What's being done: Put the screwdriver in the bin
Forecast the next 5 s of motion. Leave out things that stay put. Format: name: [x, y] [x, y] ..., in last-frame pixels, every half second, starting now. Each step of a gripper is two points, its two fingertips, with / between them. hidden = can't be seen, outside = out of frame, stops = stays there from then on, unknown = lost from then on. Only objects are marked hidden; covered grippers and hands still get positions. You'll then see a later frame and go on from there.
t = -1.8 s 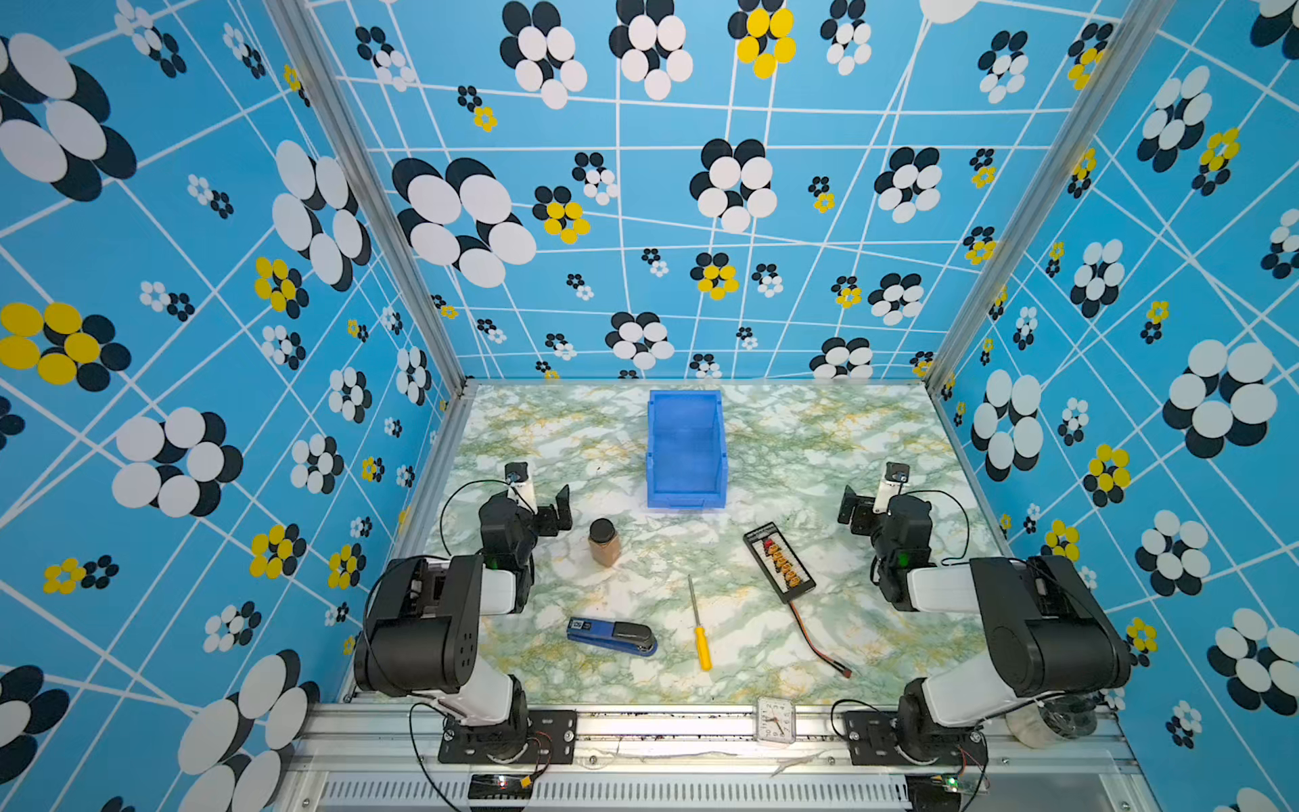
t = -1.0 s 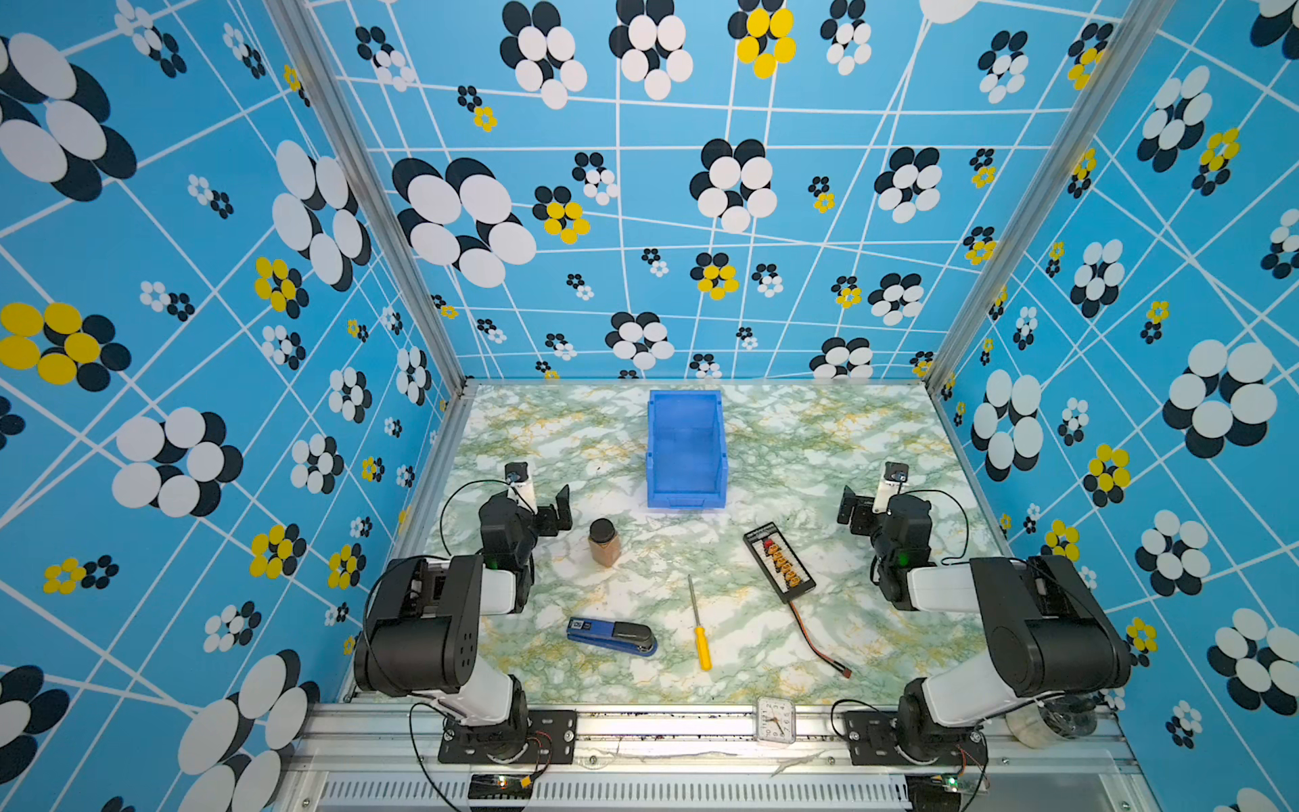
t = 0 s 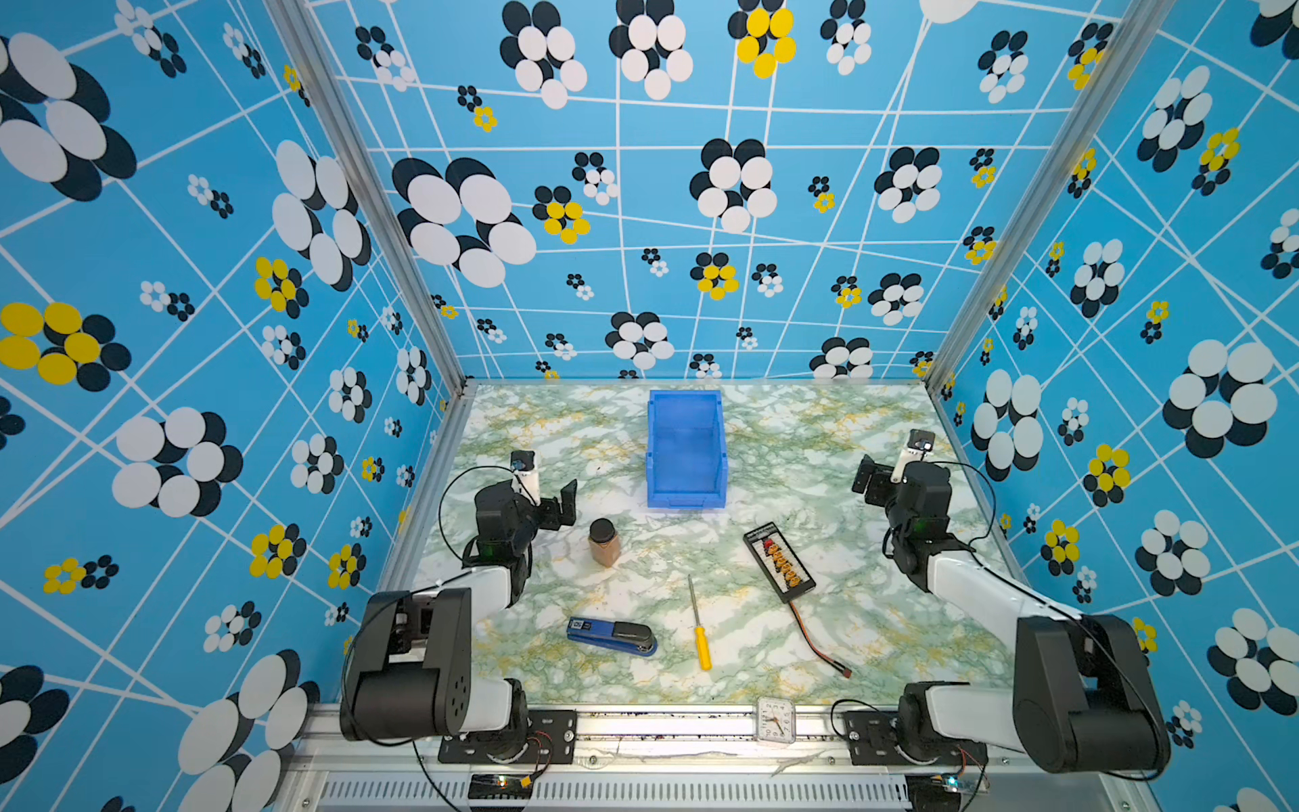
yellow-handled screwdriver: [698, 627] [698, 627] [698, 627] hidden hidden hidden hidden hidden [691, 447] [685, 453] [682, 459]
left gripper: [574, 483]/[572, 520] [566, 475]/[563, 510] [558, 466]/[554, 501] [555, 461]/[551, 495] [556, 458]/[552, 493] [555, 457]/[551, 493] [551, 457]/[547, 494] [550, 462]/[545, 501] [561, 478]/[550, 519] stops
right gripper: [865, 459]/[854, 489] [792, 526]/[791, 555] [719, 594]/[728, 621] [687, 634]/[704, 652] [686, 648]/[706, 654] [689, 648]/[706, 651] [691, 634]/[705, 636] [688, 554]/[702, 555] [685, 461]/[699, 461] [679, 465]/[693, 465] [676, 473]/[690, 473]

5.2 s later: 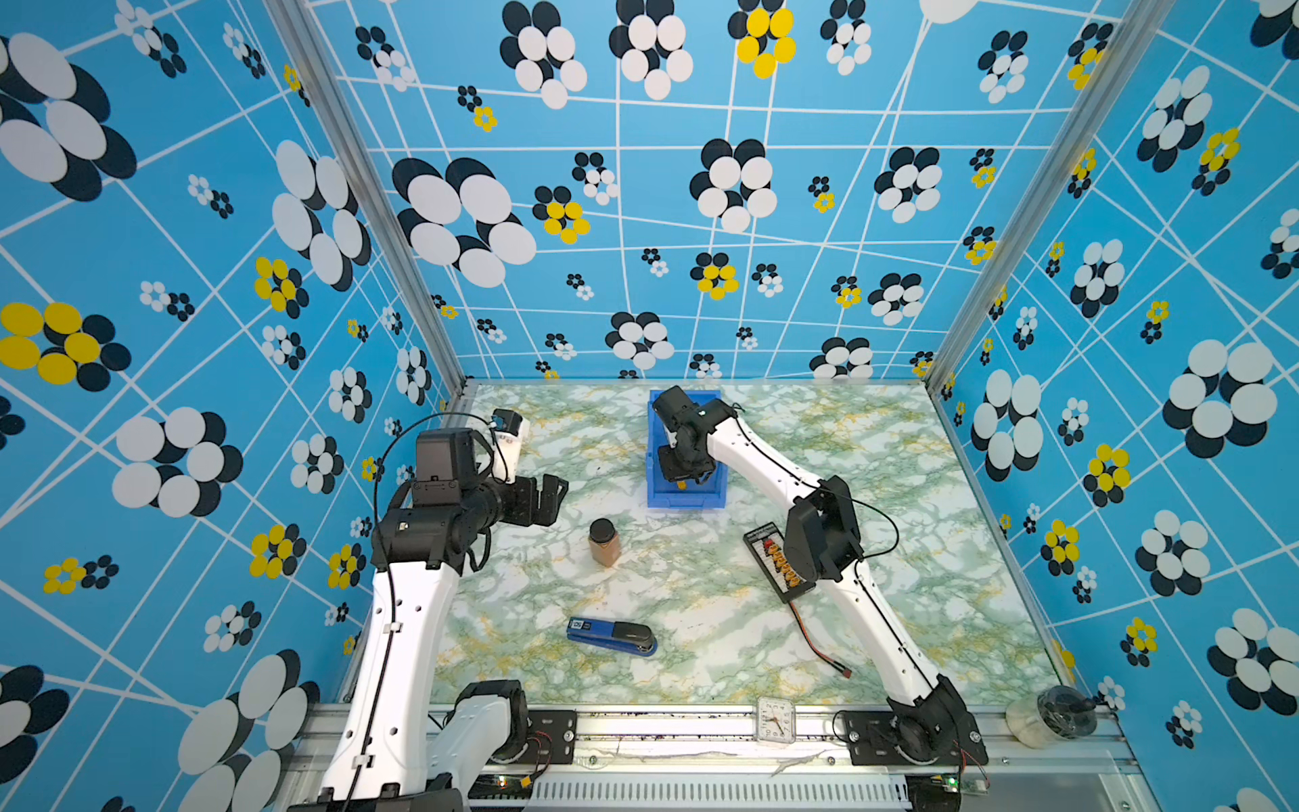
left gripper: [564, 481]/[552, 522] [564, 479]/[552, 520] [562, 465]/[554, 503] [558, 455]/[556, 491] [553, 453]/[554, 490] [552, 472]/[556, 505] [555, 482]/[559, 518] [560, 490]/[564, 528] [564, 492]/[568, 530] stops
right gripper: [674, 475]/[688, 475] [666, 477]/[690, 477] [668, 449]/[688, 451] [714, 367]/[721, 404] [784, 432]/[785, 468] [830, 459]/[825, 492] [849, 476]/[842, 509] [853, 487]/[845, 519] stops

